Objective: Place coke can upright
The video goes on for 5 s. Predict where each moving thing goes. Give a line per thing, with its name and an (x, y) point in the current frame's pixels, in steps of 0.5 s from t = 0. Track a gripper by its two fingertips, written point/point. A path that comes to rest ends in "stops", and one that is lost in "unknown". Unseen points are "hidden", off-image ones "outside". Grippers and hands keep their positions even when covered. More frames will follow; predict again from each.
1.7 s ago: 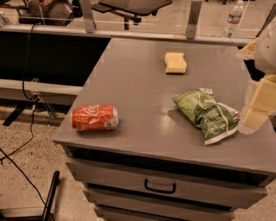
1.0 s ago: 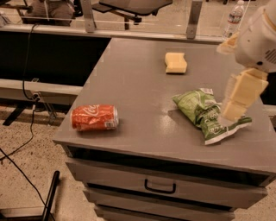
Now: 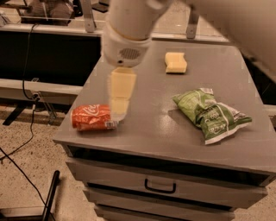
red coke can: (94, 117) (94, 117) (94, 117) (94, 117) (94, 117) (96, 115) (97, 113) (96, 106) (91, 90) (91, 92) (94, 101)
robot gripper: (117, 117)/(115, 48) (104, 124)/(104, 57) (91, 130)/(93, 66) (82, 136)/(86, 73) (80, 138)/(87, 76) (84, 131)/(88, 92) (85, 126)/(89, 99) (84, 119)/(87, 97) (78, 105)/(82, 81) (78, 106)/(82, 82) (83, 113)/(88, 91)

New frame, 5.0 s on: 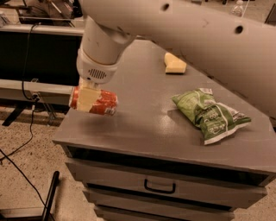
red coke can: (94, 101) (90, 93) (89, 91) (90, 88) (89, 79) (87, 79) (84, 82) (84, 84) (84, 91) (85, 92) (86, 94)
green chip bag: (210, 115) (210, 115) (210, 115) (210, 115) (210, 115) (210, 115) (210, 115) (210, 116) (211, 117) (214, 118) (216, 120)
robot gripper: (83, 113)/(88, 91) (76, 101)/(83, 81) (75, 97)/(82, 77) (76, 93)/(82, 74) (75, 83)/(83, 63) (76, 81)/(85, 61) (74, 84)/(83, 64) (74, 86)/(83, 67) (74, 92)/(84, 73) (75, 92)/(86, 75) (76, 93)/(87, 76)

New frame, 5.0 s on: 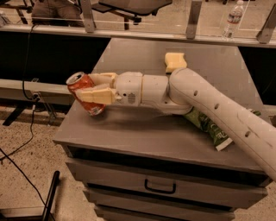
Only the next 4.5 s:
red coke can: (86, 94) (82, 92) (79, 90) (76, 88) (75, 89) (77, 90) (80, 90) (85, 89) (91, 90) (95, 91)
robot gripper: (76, 93)/(87, 76) (72, 91)/(83, 74) (68, 90)/(79, 73) (65, 88)/(76, 72) (63, 89)/(75, 72) (66, 90)/(78, 73) (70, 90)/(81, 73) (75, 89)/(87, 73) (82, 95)/(100, 67) (88, 103)/(117, 59)

